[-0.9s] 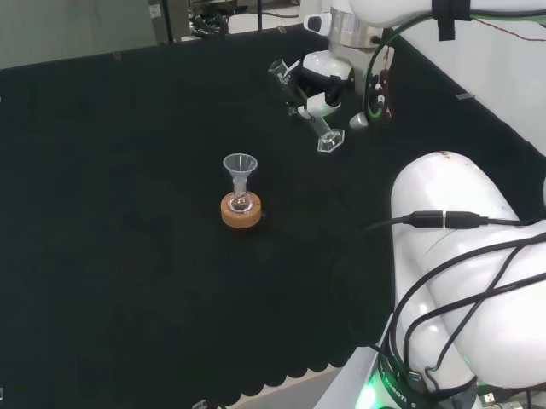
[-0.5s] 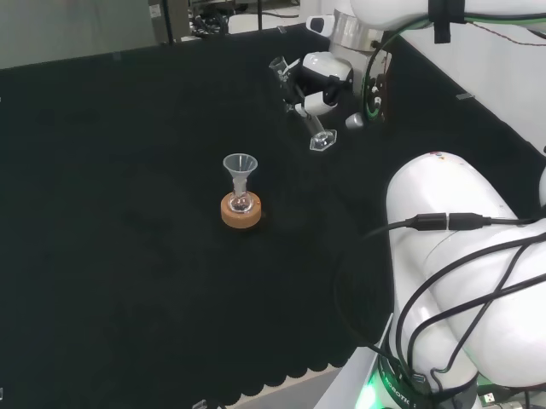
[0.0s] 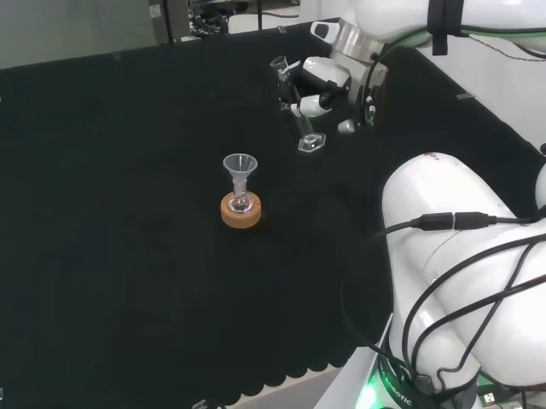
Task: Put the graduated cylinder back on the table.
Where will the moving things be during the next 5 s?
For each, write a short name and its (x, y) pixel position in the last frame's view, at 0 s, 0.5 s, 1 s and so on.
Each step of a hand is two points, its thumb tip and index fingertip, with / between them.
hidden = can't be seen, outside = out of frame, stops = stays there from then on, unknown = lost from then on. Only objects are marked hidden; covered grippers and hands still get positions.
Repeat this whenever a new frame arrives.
clear glass graduated cylinder: (295, 104) (289, 109) (283, 114) (277, 118) stops
white and black robot hand: (283, 106)/(282, 88) (277, 111)/(276, 93) (271, 116)/(271, 99) (265, 122)/(266, 104) (264, 122)/(264, 106) (264, 123)/(262, 108) (263, 124)/(259, 111) (265, 126)/(261, 106) (275, 116)/(273, 90) (286, 104)/(287, 71) (298, 91)/(302, 52)

